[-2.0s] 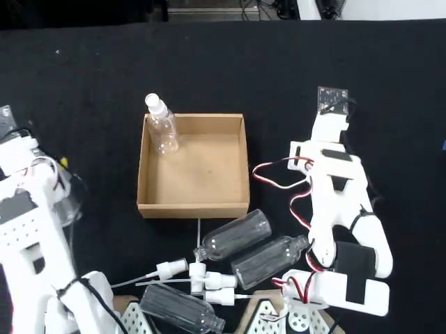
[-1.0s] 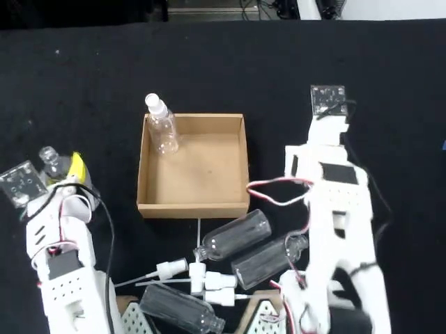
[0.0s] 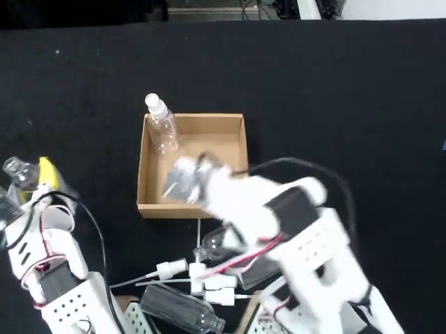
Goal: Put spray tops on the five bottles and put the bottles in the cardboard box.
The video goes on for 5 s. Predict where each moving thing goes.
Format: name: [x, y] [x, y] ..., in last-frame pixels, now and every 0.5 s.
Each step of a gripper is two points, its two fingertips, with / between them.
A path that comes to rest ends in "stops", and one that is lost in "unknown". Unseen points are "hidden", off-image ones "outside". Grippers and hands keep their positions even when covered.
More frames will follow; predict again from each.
clear plastic bottle: [41, 184] [25, 187] [17, 189] stops
left gripper: [14, 180]/[43, 157] [0, 193]/[17, 162] [0, 196]/[7, 166] stops
right gripper: [217, 224]/[226, 210] [203, 276]/[208, 258] [203, 287]/[208, 267] [207, 288]/[211, 267] [213, 289]/[217, 268] [213, 288]/[217, 269] [209, 276]/[216, 258] [206, 266]/[218, 246] [203, 280]/[218, 258] [208, 295]/[221, 270] [215, 298]/[226, 273]

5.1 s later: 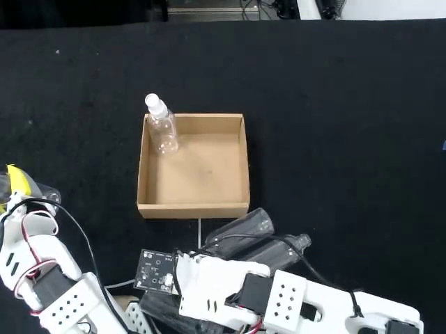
right gripper: [217, 298]/[227, 273] [216, 296]/[225, 277] [216, 292]/[225, 275] [215, 288]/[224, 273] [215, 285]/[223, 272] [213, 284]/[221, 271] [212, 283]/[220, 270] stops

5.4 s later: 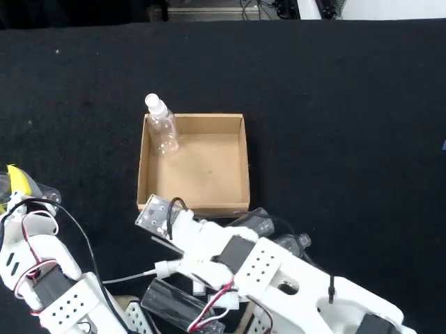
clear plastic bottle: [18, 188] [17, 189] [16, 189] [15, 190] [15, 191] [15, 191] [15, 191] [15, 191] [25, 187] [43, 181] [57, 176]
white spray top: [208, 268] hidden hidden [213, 269] [213, 269] [212, 269] [210, 269] [209, 269] [241, 242] [297, 197] [341, 161]
clear plastic bottle: [238, 235] [238, 235] [238, 235] [241, 231] [246, 229] [248, 228] stops
clear plastic bottle: [272, 260] [272, 260] [272, 260] [272, 260] [275, 265] [277, 267] [277, 267] [277, 267] [277, 268] stops
left gripper: [0, 195]/[9, 165] [0, 195]/[8, 165] [0, 196]/[7, 166] [0, 197]/[5, 167] [0, 198]/[4, 167] [0, 198]/[4, 167] [0, 198]/[4, 167] [0, 198]/[4, 167] [7, 190]/[18, 162] [19, 178]/[41, 154] [28, 168]/[59, 148]
right gripper: [212, 280]/[220, 267] [212, 281]/[221, 268] [213, 282]/[222, 270] [214, 281]/[224, 270] [215, 281]/[224, 270] [214, 281]/[224, 270] [212, 281]/[222, 270] [210, 281]/[221, 270] [240, 254]/[252, 247] [290, 210]/[304, 209] [332, 176]/[347, 179]

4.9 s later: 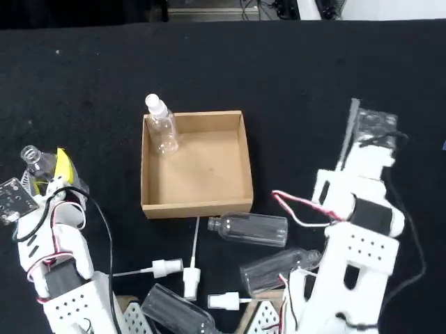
clear plastic bottle: [56, 176] [57, 176] [57, 175] [57, 175] [59, 175] [72, 168] [94, 159] [112, 159] [130, 159] [136, 152] [185, 161]
white spray top: [341, 161] hidden hidden hidden [362, 213] [365, 227] [343, 211] [303, 154] [263, 98] [235, 58] [237, 38]
left gripper: [28, 168]/[59, 148] [28, 168]/[60, 148] [29, 168]/[60, 148] [29, 168]/[61, 148] [30, 167]/[62, 147] [43, 158]/[77, 141] [67, 147]/[103, 134] [87, 144]/[123, 135] [107, 142]/[144, 137] [112, 134]/[150, 129] [162, 137]/[203, 143]
right gripper: [330, 175]/[346, 178] [339, 181]/[353, 180] [347, 188]/[361, 182] [350, 205]/[352, 194] [351, 218]/[352, 205] [352, 218]/[364, 211] [335, 194]/[351, 193] [295, 140]/[313, 138] [254, 86]/[275, 83] [225, 46]/[249, 42] [226, 29]/[252, 24]

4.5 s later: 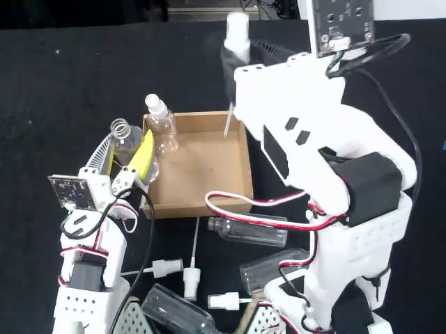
clear plastic bottle: [136, 152] [185, 161] [192, 166] [192, 166] [179, 158] stops
white spray top: [235, 58] [237, 38] [213, 49] [206, 54] [210, 56] [193, 65] [176, 74] [166, 81] [161, 85] [157, 99] [159, 122]
left gripper: [112, 134]/[150, 129] [162, 137]/[203, 143] [171, 143]/[212, 152] [171, 143]/[212, 152] [156, 136]/[197, 141] [155, 135]/[196, 140] stops
right gripper: [225, 46]/[249, 42] [226, 29]/[252, 24] [201, 39]/[228, 31] [194, 44]/[220, 36] [200, 53]/[229, 42] [181, 62]/[208, 49] [162, 71]/[187, 55] [151, 77]/[175, 61] [146, 82]/[170, 65] [140, 98]/[162, 81] [146, 123]/[166, 106]

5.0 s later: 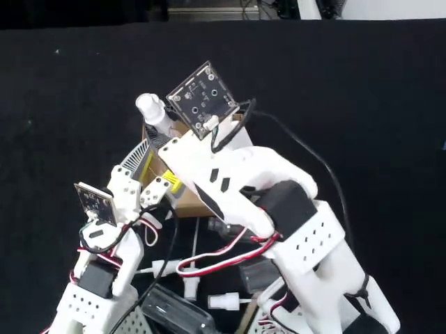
clear plastic bottle: [176, 157] [182, 160] [179, 159] [177, 157] [159, 153] [120, 143] [81, 133] [94, 130] [127, 137] [153, 142] [154, 143]
white spray top: [159, 122] [172, 138] [169, 139] [165, 140] [146, 137] [105, 128] [63, 120] [80, 118] [117, 122] [144, 125] [146, 125]
left gripper: [152, 134]/[194, 139] [157, 137]/[199, 143] [154, 137]/[197, 141] [152, 136]/[195, 139] [134, 134]/[177, 133] [91, 130]/[134, 121] [49, 127]/[92, 109] [64, 121]/[108, 107] [104, 122]/[144, 115] [132, 123]/[170, 123] [135, 124]/[171, 124]
right gripper: [146, 123]/[166, 106] [156, 138]/[177, 122] [179, 133]/[200, 120] [201, 128]/[222, 118] [225, 129]/[243, 122] [250, 140]/[262, 134] [275, 150]/[281, 147] stops

